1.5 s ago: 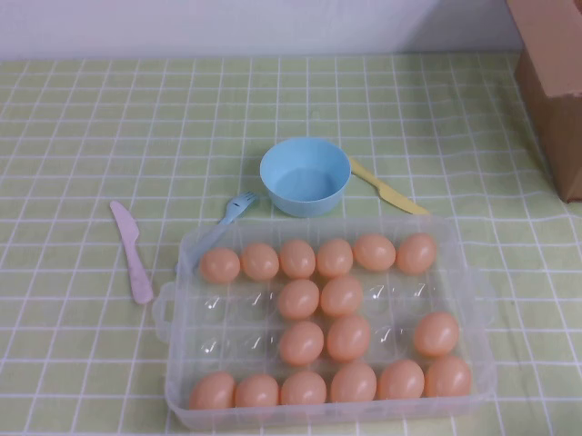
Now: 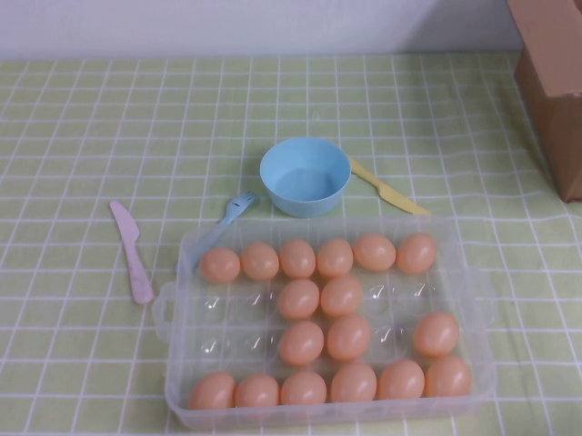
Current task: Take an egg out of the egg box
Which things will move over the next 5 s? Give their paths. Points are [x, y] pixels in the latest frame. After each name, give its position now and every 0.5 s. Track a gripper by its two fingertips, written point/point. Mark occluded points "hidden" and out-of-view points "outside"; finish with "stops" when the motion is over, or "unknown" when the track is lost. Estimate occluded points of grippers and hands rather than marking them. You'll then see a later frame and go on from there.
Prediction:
brown egg: [301, 342] [301, 342] [301, 342] [301, 342] [301, 342] [301, 342] [301, 342] [301, 342] [301, 342] [300, 293] [301, 176]
robot's left gripper: outside outside outside outside [15, 344]/[15, 344] [182, 284]/[182, 284] [271, 297]/[305, 330] [287, 322]/[320, 355] [291, 327]/[318, 355] [297, 272]/[321, 296] [300, 128]/[326, 143]

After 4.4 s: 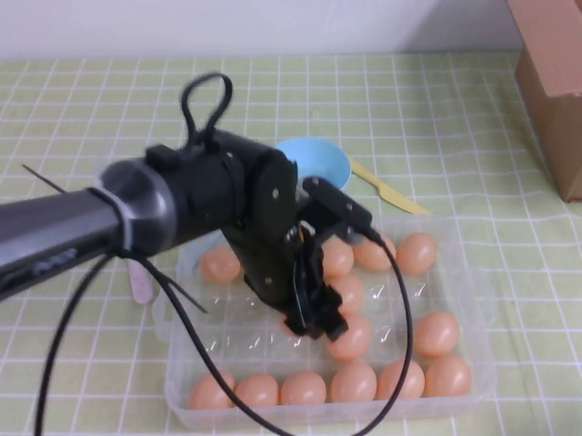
brown egg: [300, 316] [301, 199] [298, 166] [285, 177] [294, 173] [287, 177] stops
robot's left gripper: [294, 307]/[316, 330] [302, 117]/[330, 133] [293, 155]/[318, 168] [289, 107]/[317, 123] [240, 153]/[241, 154] [144, 225]/[145, 225] [58, 247]/[58, 247] outside outside outside outside

